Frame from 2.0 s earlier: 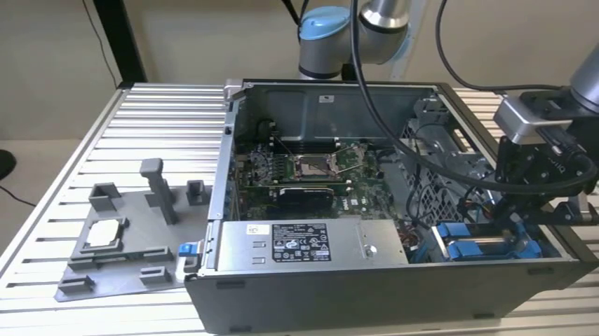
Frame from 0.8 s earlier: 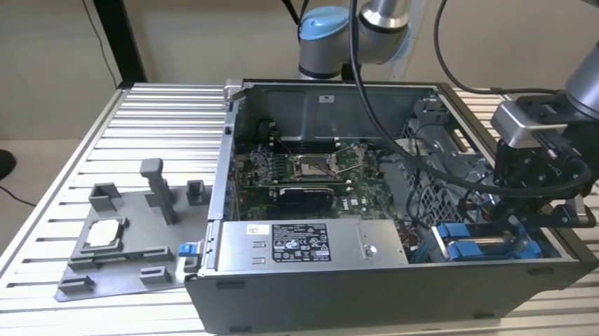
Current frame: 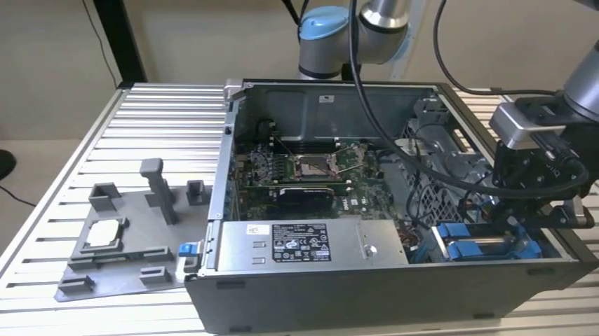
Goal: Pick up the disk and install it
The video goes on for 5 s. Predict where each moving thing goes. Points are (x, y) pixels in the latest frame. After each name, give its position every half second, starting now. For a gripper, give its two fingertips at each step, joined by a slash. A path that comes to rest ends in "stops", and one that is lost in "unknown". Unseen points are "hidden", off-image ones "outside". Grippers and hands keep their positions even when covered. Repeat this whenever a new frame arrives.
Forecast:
gripper: (497, 224)/(497, 224) (498, 223)/(498, 223) (507, 213)/(507, 213) (513, 206)/(513, 206) (519, 199)/(519, 199) (519, 199)/(519, 199) (519, 199)/(519, 199) (519, 199)/(519, 199) (520, 199)/(520, 199) (534, 199)/(534, 199) (543, 198)/(543, 198)

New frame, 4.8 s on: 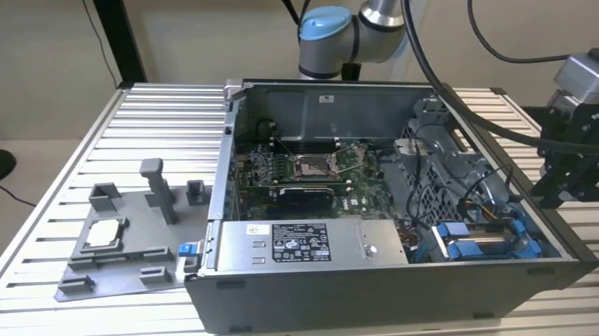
gripper: (541, 198)/(541, 198) (543, 197)/(543, 197) (538, 194)/(538, 194) (533, 195)/(533, 195) (529, 193)/(529, 193) (518, 162)/(555, 216) (516, 161)/(552, 215) (513, 162)/(548, 215) (512, 164)/(544, 217) stops

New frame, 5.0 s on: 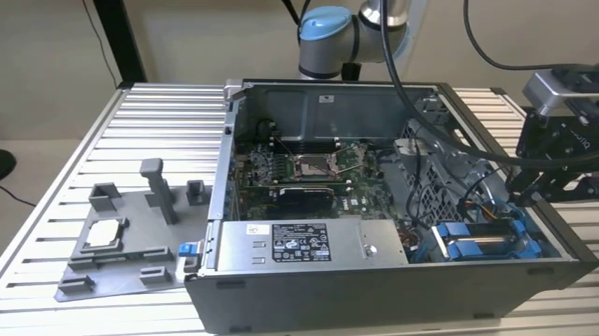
black drive cable: (488, 188) (488, 187) (488, 187) (488, 186) (488, 186) (484, 185) (476, 185) (472, 186) (468, 187) (469, 190) (471, 193)
gripper: (510, 166)/(542, 218) (510, 166)/(542, 218) (510, 166)/(542, 218) (510, 166)/(542, 218) (520, 195)/(520, 195) (518, 192)/(518, 192) (505, 192)/(505, 192) (496, 193)/(496, 193) (491, 194)/(491, 194) (493, 199)/(493, 199) (496, 204)/(496, 204)

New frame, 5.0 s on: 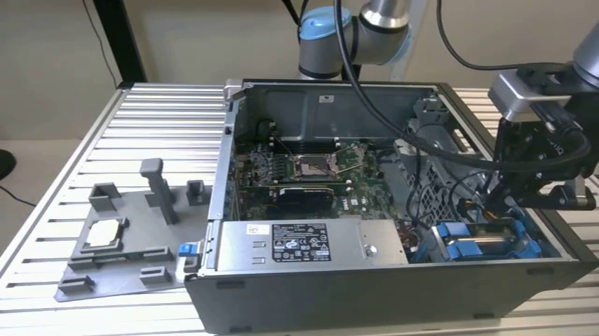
black drive cable: (471, 193) (470, 196) (470, 198) (469, 201) (469, 203) (468, 205) stops
gripper: (496, 204)/(496, 204) (499, 209)/(499, 209) (497, 212)/(497, 212) (496, 213)/(496, 213) (495, 214)/(495, 214) (494, 216)/(494, 216) stops

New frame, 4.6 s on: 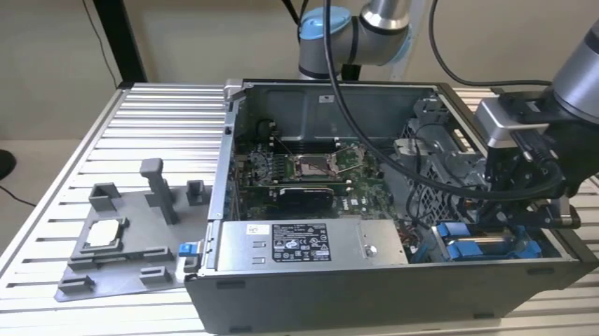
gripper: (490, 218)/(490, 218) (490, 218)/(490, 218) (490, 218)/(490, 218) (490, 219)/(490, 219) (489, 220)/(489, 220) (488, 222)/(488, 222) (487, 223)/(487, 223) (487, 223)/(487, 223) (487, 223)/(487, 223) (478, 190)/(509, 247) (484, 181)/(516, 238)

